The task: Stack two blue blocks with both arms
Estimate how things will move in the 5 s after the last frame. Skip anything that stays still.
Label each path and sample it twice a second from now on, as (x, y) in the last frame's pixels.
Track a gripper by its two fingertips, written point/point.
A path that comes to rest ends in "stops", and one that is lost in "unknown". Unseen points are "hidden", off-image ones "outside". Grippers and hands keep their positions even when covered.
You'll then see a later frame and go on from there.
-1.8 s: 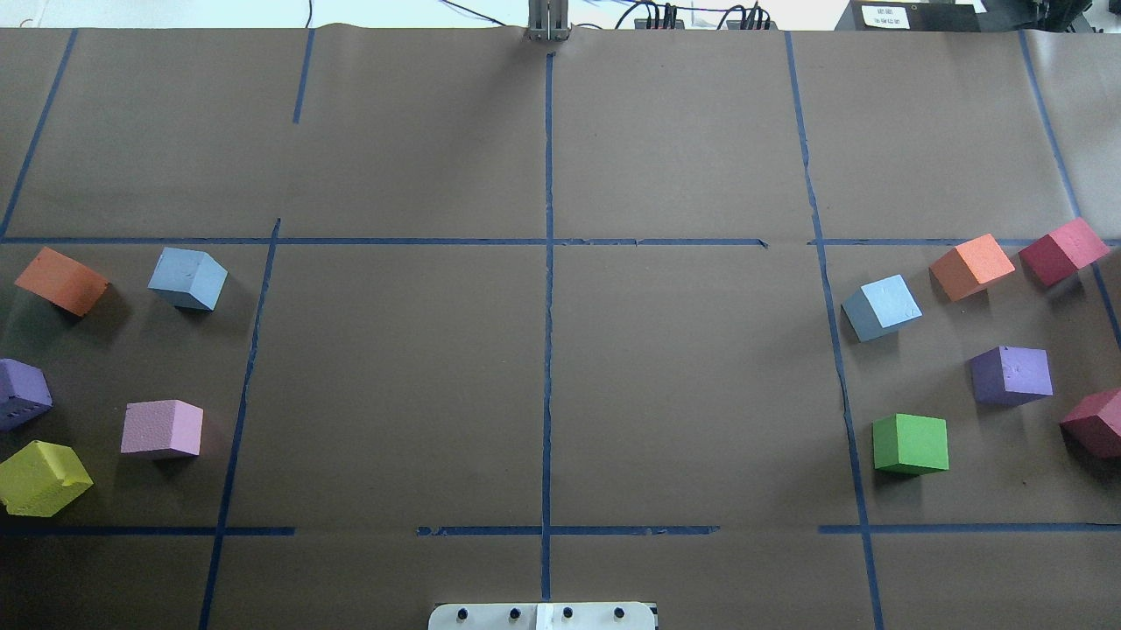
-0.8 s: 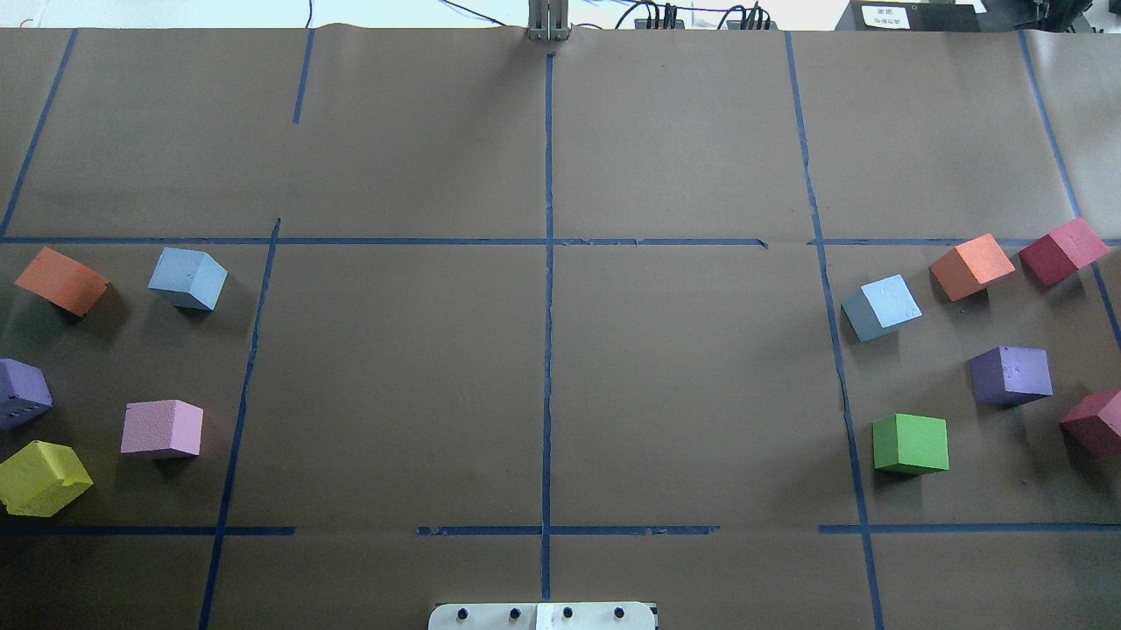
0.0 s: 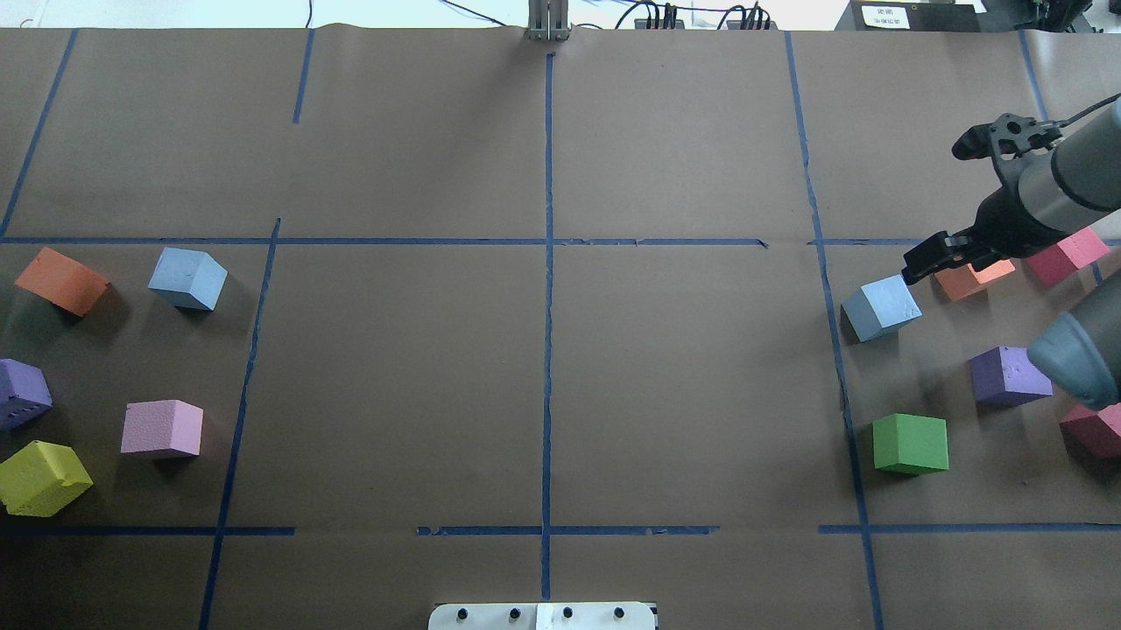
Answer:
light blue block: (881, 308) (881, 308) (881, 308) (881, 308) (822, 288) (670, 266) (572, 271) (546, 287) stops
robot's right gripper: (908, 278)/(970, 265) (869, 296)/(928, 280) (856, 304)/(911, 287) (852, 318)/(900, 303) (812, 297)/(846, 288) (652, 265)/(690, 264) (538, 271)/(576, 274) (525, 285)/(568, 287) (506, 254)/(571, 258) (599, 186)/(669, 185) (864, 157)/(929, 140)

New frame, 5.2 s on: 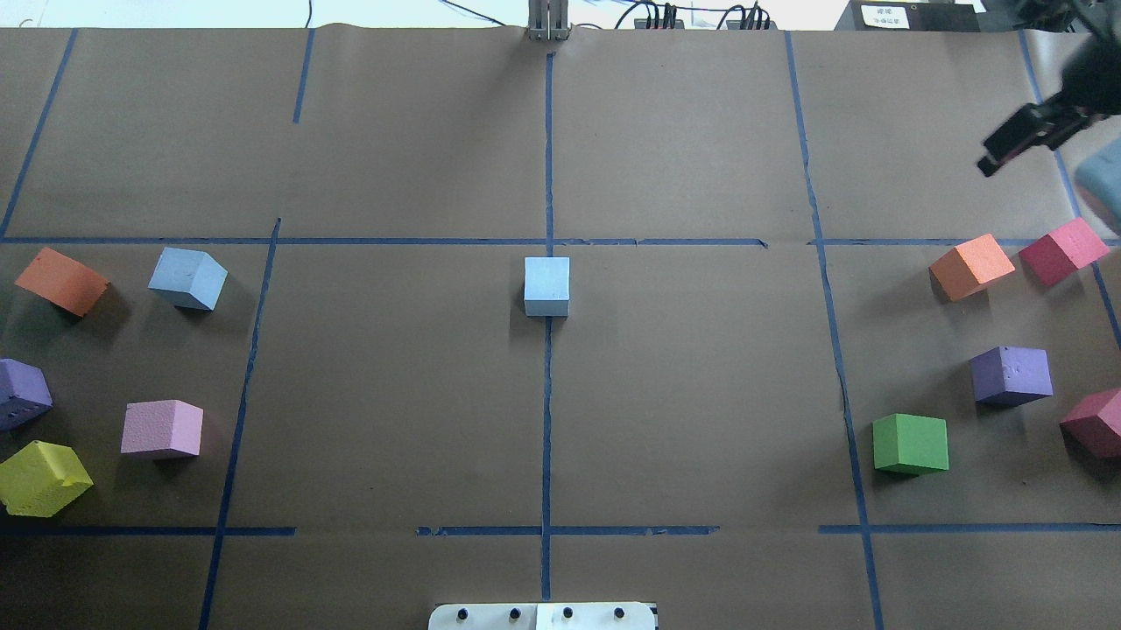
light blue block: (187, 278) (187, 278) (187, 278) (187, 278) (187, 278) (190, 277) (210, 269) (306, 225) (458, 230) (534, 254) (547, 263)
robot's left gripper: outside outside outside/(52, 254) (126, 261)/(189, 270) (150, 269)/(209, 278) (165, 290)/(221, 300) (191, 288)/(226, 295) (271, 241)/(306, 246) (447, 252)/(485, 253) (531, 277)/(568, 279) (531, 283)/(568, 285)
robot's right gripper: (983, 171)/(1044, 146) outside outside stops

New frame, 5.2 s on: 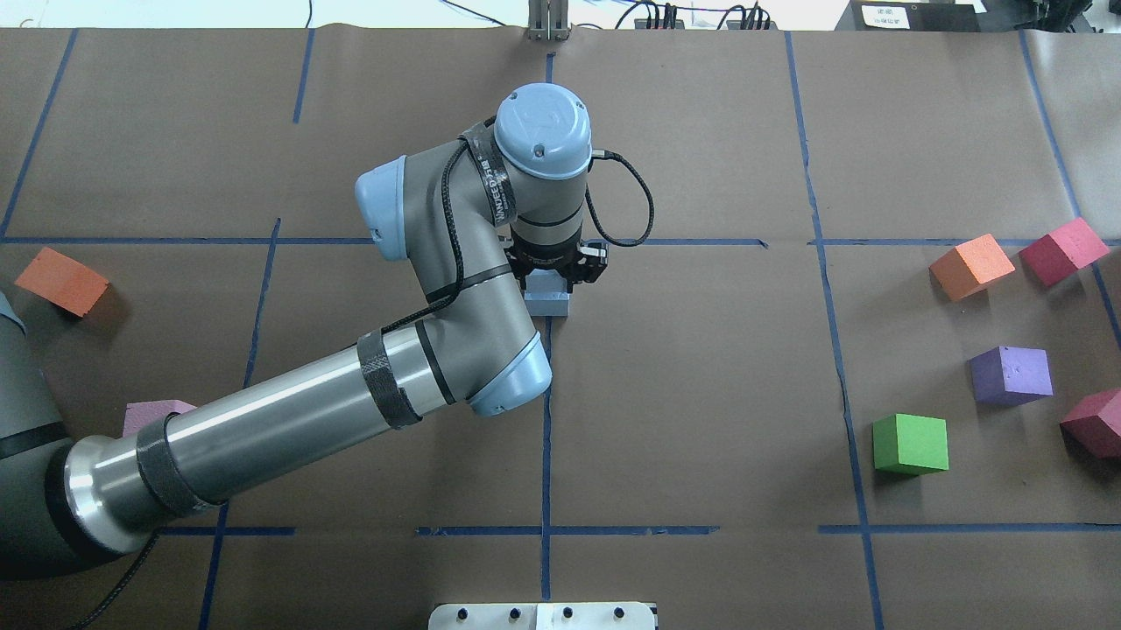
robot's left gripper: (527, 283)/(567, 286) (514, 278)/(580, 284) (481, 234)/(552, 238) (285, 194)/(355, 212) outside/(6, 189) outside outside stops

